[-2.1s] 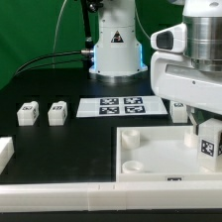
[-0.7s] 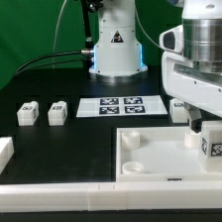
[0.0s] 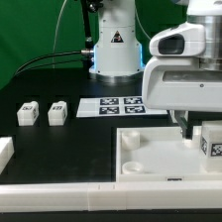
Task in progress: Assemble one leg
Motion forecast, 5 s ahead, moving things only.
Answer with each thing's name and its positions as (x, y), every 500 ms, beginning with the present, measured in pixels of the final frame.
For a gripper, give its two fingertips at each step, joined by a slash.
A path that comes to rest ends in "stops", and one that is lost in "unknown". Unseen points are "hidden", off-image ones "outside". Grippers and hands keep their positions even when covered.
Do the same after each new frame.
gripper: (193, 138)/outside (193, 141)/outside (205, 140)/outside (204, 139)/outside (203, 137)/outside (206, 136)/(218, 144) (206, 133)/outside (201, 132)/outside (195, 136)/outside (192, 140)/outside (191, 142)/outside

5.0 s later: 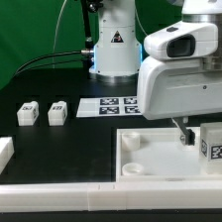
gripper: (191, 142)/outside (203, 141)/outside (203, 139)/outside (206, 136)/outside (212, 135)/(219, 143) (213, 135)/(217, 144) (206, 131)/outside (195, 133)/outside (191, 137)/outside (191, 139)/outside (204, 139)/outside

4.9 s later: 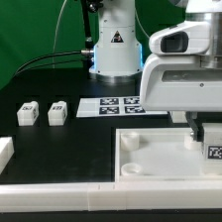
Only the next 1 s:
white table leg with tags: (214, 149) (211, 149) (190, 148)
white square tabletop: (166, 156) (165, 154) (156, 153)
gripper: (204, 139)/outside (200, 138)/outside (179, 135)/(199, 142)

